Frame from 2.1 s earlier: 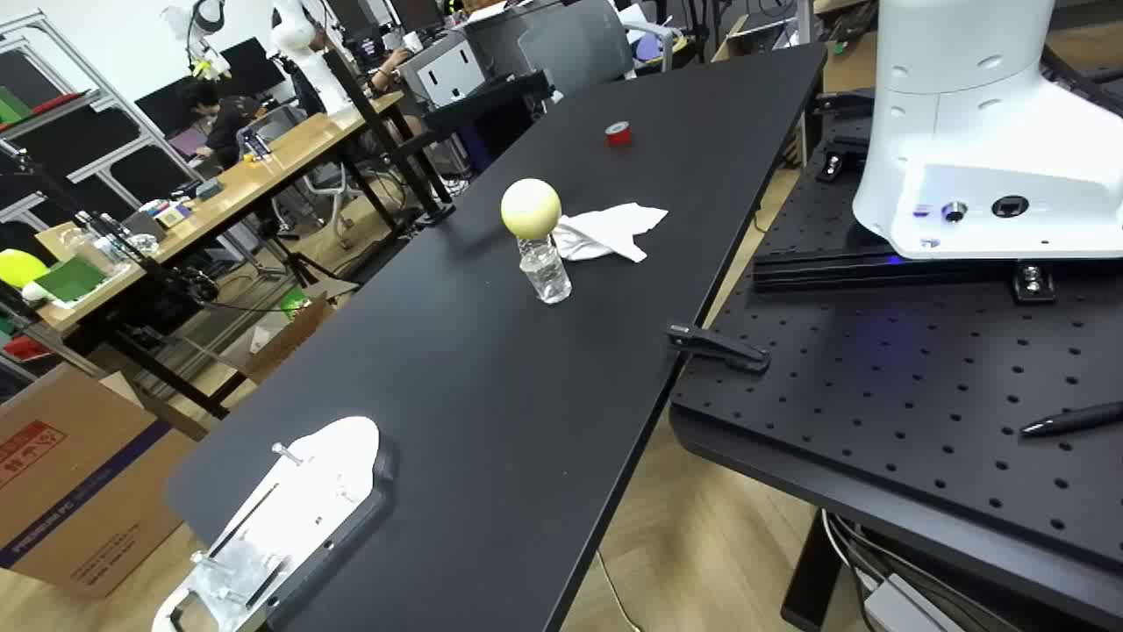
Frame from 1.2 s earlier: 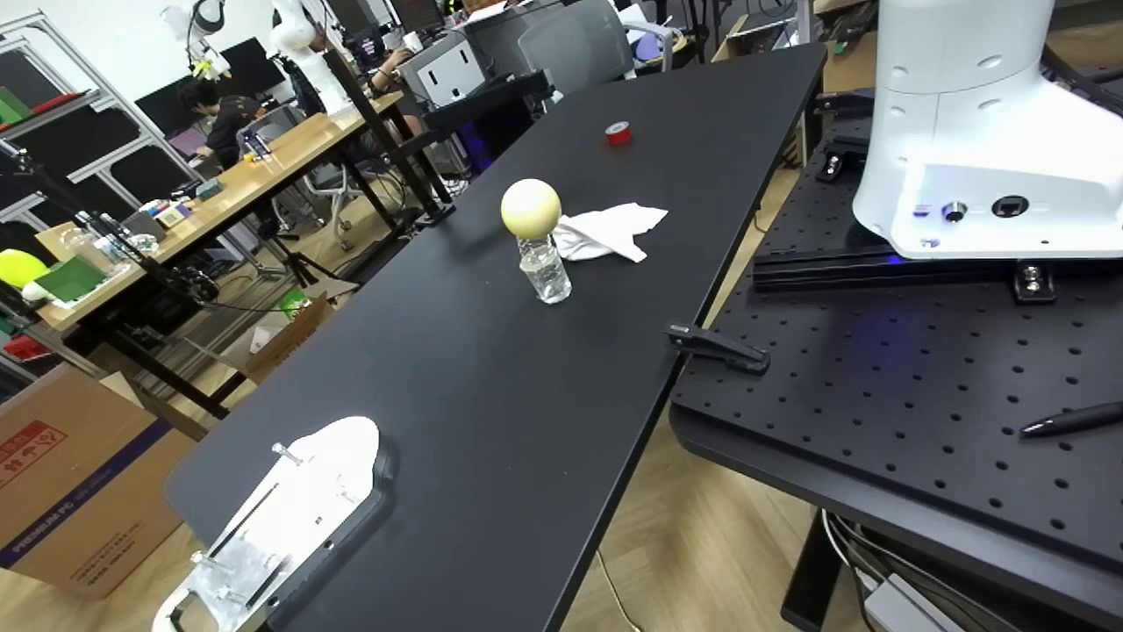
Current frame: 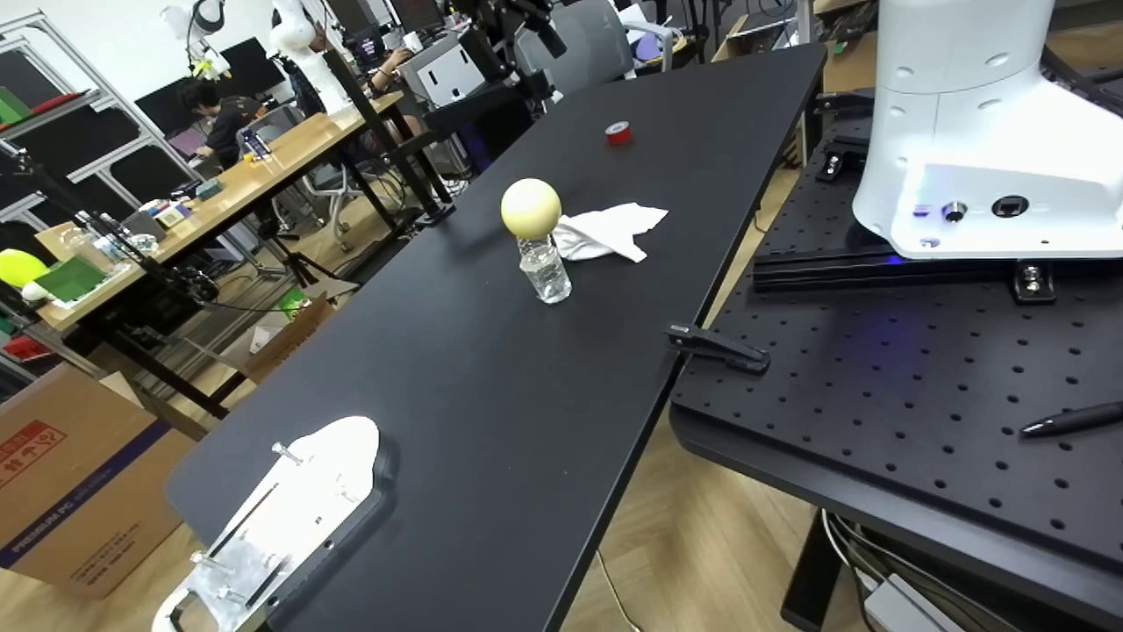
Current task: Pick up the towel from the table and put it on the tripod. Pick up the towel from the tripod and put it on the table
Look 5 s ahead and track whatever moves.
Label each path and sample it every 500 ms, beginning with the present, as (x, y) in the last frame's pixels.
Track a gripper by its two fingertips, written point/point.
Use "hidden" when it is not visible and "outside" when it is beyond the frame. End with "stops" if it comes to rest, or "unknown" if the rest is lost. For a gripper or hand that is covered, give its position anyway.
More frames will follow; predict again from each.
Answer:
white towel: (605, 230) (605, 230) (605, 230) (605, 230) (605, 231) (604, 232) (597, 226) (567, 178) (509, 88) (513, 64) (517, 40)
black robot gripper: (509, 77)/(560, 51) (501, 95)/(553, 67) (525, 159)/(573, 128) (558, 209)/(593, 169) (573, 228)/(594, 197) (579, 234)/(587, 222) (573, 217)/(578, 210) (534, 133)/(539, 128) (481, 15)/(487, 10) (485, 9)/(490, 6) (489, 4)/(494, 3)

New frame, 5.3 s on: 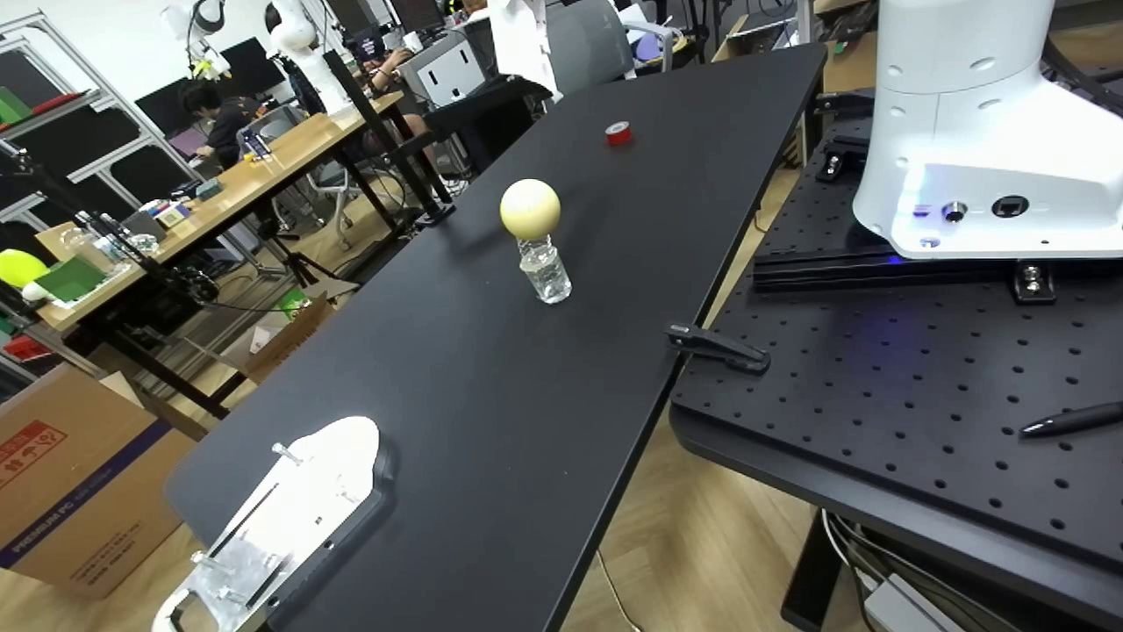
white towel: (519, 25) (519, 28) (520, 38) (522, 85) (510, 96) (509, 95) (525, 105) (530, 110) (532, 116) stops
black robot gripper: (491, 0)/(497, 0) (489, 0)/(495, 0) (487, 6)/(492, 5) (480, 51)/(486, 46) (469, 79)/(474, 74) (470, 75)/(475, 69) (483, 61)/(488, 56) (491, 71)/(496, 66) (506, 91)/(511, 86) (520, 112)/(527, 106) (498, 109)/(528, 94)

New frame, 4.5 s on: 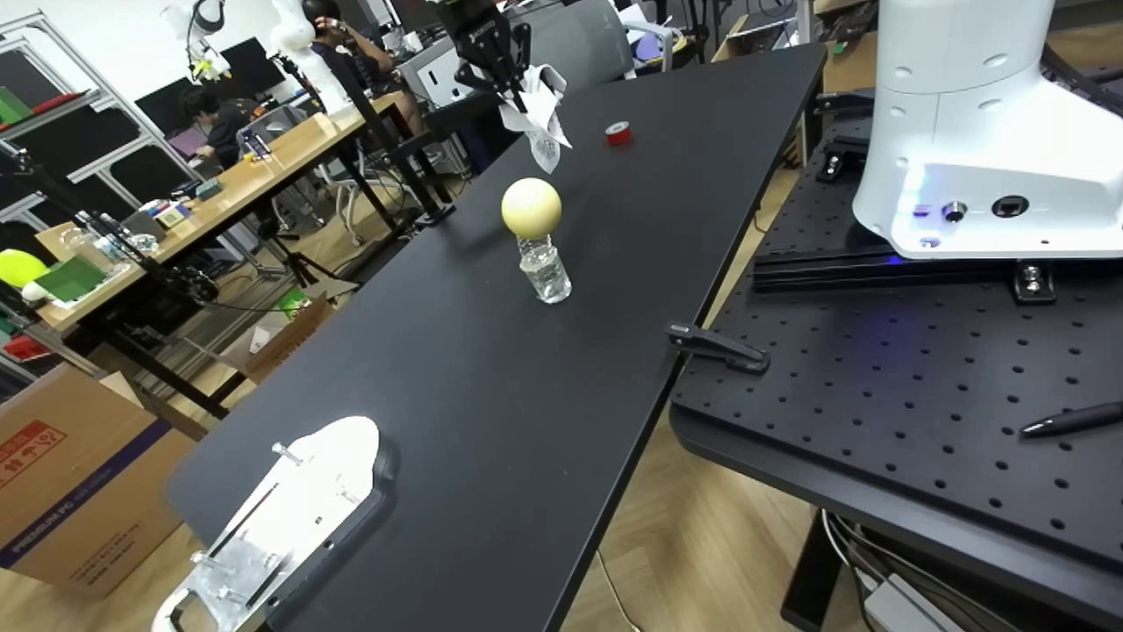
black robot gripper: (521, 112)/(526, 107) (499, 109)/(528, 95) (482, 88)/(525, 60) (481, 68)/(525, 28) (508, 65)/(542, 33) (532, 59)/(557, 33) (534, 65)/(555, 40) (525, 73)/(542, 50) (520, 81)/(532, 63) (520, 86)/(526, 77) (515, 85)/(522, 77)

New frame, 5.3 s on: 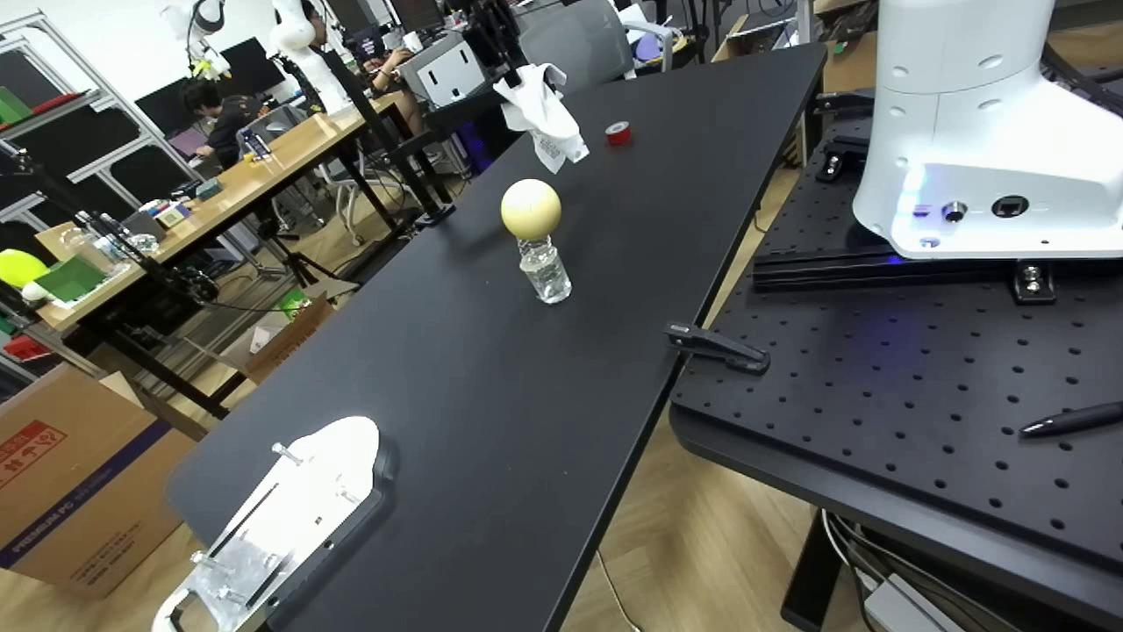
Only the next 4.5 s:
white towel: (542, 116) (537, 113) (531, 111) (515, 112) (504, 121) (511, 145) (521, 196) (521, 239) (519, 251) (519, 251)
black robot gripper: (512, 84)/(519, 77) (510, 80)/(517, 73) (504, 78)/(511, 71) (485, 83)/(492, 76) (473, 92)/(480, 85) (480, 114)/(487, 107) (490, 169)/(497, 162) (490, 214)/(500, 202) (480, 223)/(502, 200) (458, 218)/(491, 188)

